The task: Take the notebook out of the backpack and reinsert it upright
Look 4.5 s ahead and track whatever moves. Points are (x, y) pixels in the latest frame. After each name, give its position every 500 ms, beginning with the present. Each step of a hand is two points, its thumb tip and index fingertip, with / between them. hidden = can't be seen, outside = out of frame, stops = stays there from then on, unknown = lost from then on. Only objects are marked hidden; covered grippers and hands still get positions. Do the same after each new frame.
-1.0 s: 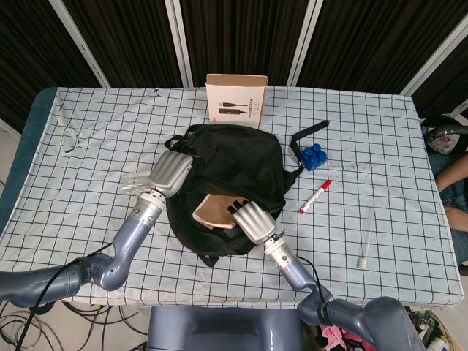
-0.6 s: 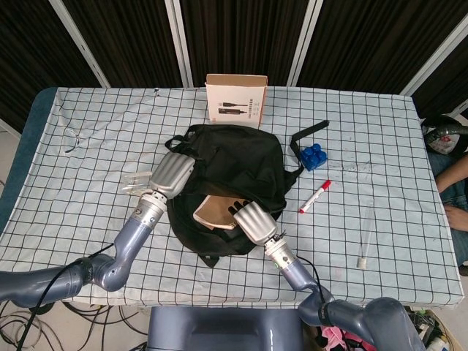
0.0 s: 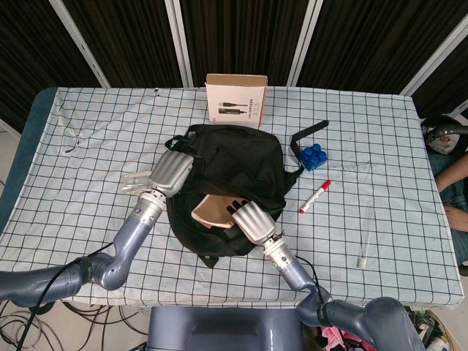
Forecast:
brown spiral notebook: (224, 204) (220, 203) (222, 208) (254, 205) (303, 192) (336, 166) (314, 147) (261, 153) (244, 172) (255, 187)
left robot hand: (192, 173)/(200, 161) (188, 168)/(197, 156) (183, 165)/(192, 150) (182, 166)/(191, 150) (183, 169)/(192, 153) (186, 181)/(195, 162) (172, 209)/(187, 174) (152, 210)/(166, 165) (145, 198)/(156, 155) (148, 197)/(158, 154)
right robot hand: (235, 217)/(227, 207) (235, 215)/(228, 204) (240, 216)/(233, 205) (276, 210)/(274, 198) (327, 198)/(328, 186) (360, 173)/(363, 159) (336, 149)/(337, 135) (281, 153)/(278, 140) (252, 174)/(247, 157) (293, 188)/(284, 153)

